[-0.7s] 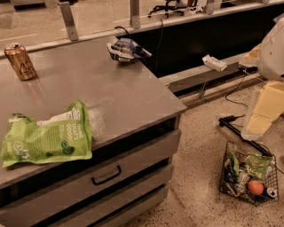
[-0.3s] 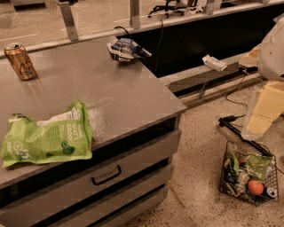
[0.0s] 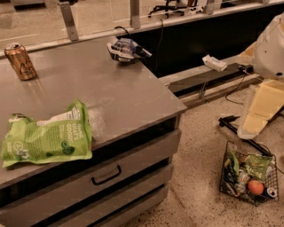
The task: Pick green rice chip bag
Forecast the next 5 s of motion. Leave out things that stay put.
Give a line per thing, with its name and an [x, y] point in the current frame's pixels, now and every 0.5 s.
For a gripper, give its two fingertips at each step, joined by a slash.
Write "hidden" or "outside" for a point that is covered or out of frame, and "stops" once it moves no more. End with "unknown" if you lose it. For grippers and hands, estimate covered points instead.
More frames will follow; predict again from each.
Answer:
robot gripper with yellow fingers: [245, 137]/[237, 61] [189, 141]/[184, 62] [137, 160]/[127, 75] [103, 177]/[87, 87] [96, 167]/[83, 82] [85, 158]/[78, 84] [77, 155]/[74, 91] [72, 155]/[72, 102] [69, 153]/[70, 117] [67, 152]/[68, 131] [67, 151]/[68, 132]

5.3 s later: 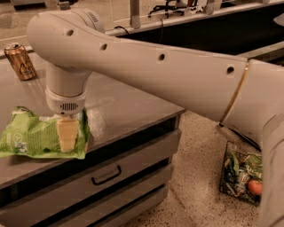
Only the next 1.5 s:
green rice chip bag: [46, 134] [46, 134] [39, 126] [31, 118]
robot gripper with yellow fingers: [67, 151]/[68, 133] [67, 151]/[68, 133] [59, 140]/[60, 122] [51, 128]/[51, 111]

